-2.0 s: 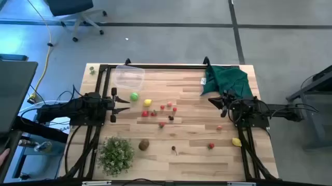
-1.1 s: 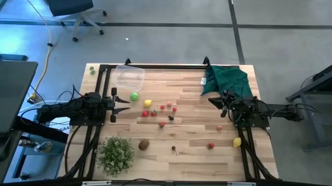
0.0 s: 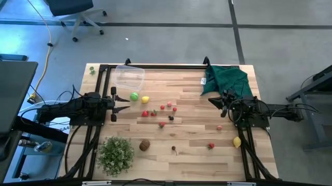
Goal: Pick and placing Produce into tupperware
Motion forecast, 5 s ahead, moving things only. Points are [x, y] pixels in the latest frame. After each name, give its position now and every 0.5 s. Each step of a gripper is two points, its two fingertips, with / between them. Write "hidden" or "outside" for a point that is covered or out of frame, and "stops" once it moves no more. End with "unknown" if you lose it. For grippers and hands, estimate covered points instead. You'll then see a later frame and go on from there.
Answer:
clear plastic container: [129, 78] [129, 78] [129, 78] [129, 78] [129, 78] [129, 78] [129, 78] [130, 78] [134, 82] [139, 85] [144, 89]
robot's left gripper: [131, 102]/[131, 107] [130, 100]/[130, 103] [130, 96]/[130, 98] [114, 77]/[114, 82] [129, 74]/[131, 77] [136, 69]/[138, 72] [139, 75]/[141, 78] [134, 77]/[137, 79] [134, 79]/[137, 81] [143, 84]/[145, 87] [158, 93]/[160, 95]
robot's right gripper: [208, 99]/[208, 99] [208, 99]/[208, 99] [209, 98]/[209, 98] [220, 85]/[220, 85] [223, 73]/[223, 73] [213, 78]/[213, 78] [206, 83]/[206, 83] stops

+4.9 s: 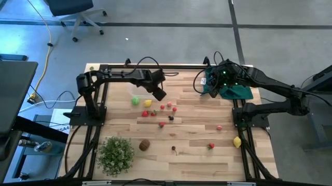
clear plastic container: [143, 88] [148, 94] [152, 99] [153, 98] [154, 97] [163, 103] [167, 100] stops
yellow lemon: [148, 103] [146, 106] [143, 108] [142, 108] [143, 109] [146, 111] [146, 111] [147, 110] [149, 107] stops
small red berry: [162, 107] hidden [162, 108] [163, 109] [163, 110] [163, 114] stops
small pink fruit: [170, 104] hidden hidden hidden hidden [180, 107] [184, 106] stops
red cherry: [174, 109] [174, 109] [174, 109] [174, 109] [174, 109] [183, 114] [192, 124] [195, 131] [196, 134] stops
robot's left gripper: [156, 91]/[158, 93] [163, 99]/[165, 102] [169, 104]/[171, 107] [163, 93]/[166, 96] [165, 100]/[167, 103] [174, 104]/[176, 107] [177, 96]/[178, 98] [174, 89]/[176, 91] [174, 88]/[176, 91] [177, 89]/[179, 92] [171, 79]/[172, 84]

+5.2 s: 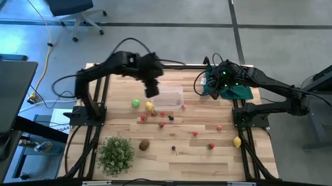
robot's left gripper: [156, 77]/[157, 82] [141, 93]/[141, 97] [134, 101]/[135, 105] [136, 101]/[136, 105] [137, 99]/[138, 103] [135, 101]/[137, 104] [135, 98]/[139, 106] stops

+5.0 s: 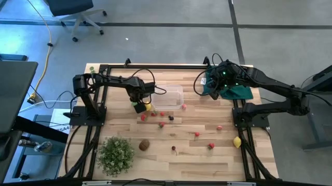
round green produce: [135, 102] [135, 102] hidden hidden [150, 84] [163, 90] [169, 98] hidden hidden hidden hidden
robot's left gripper: [134, 100]/[137, 107] [134, 100]/[137, 107] [133, 99]/[136, 105] [138, 90]/[142, 96] [149, 82]/[153, 89] [163, 88]/[165, 95] [164, 96]/[165, 103] [163, 98]/[164, 105] [163, 99]/[165, 106] [163, 98]/[165, 107] [165, 95]/[166, 104]

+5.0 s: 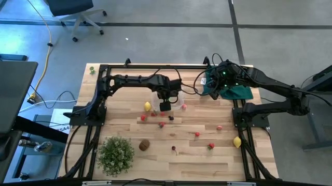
robot's left gripper: [165, 95]/[166, 104] [158, 87]/[160, 96] [140, 86]/[146, 93] [142, 101]/[149, 104] [141, 104]/[149, 106] [142, 105]/[150, 107] [143, 105]/[151, 107] [140, 105]/[148, 107] [139, 103]/[146, 106] [139, 102]/[146, 105] [139, 100]/[146, 103]

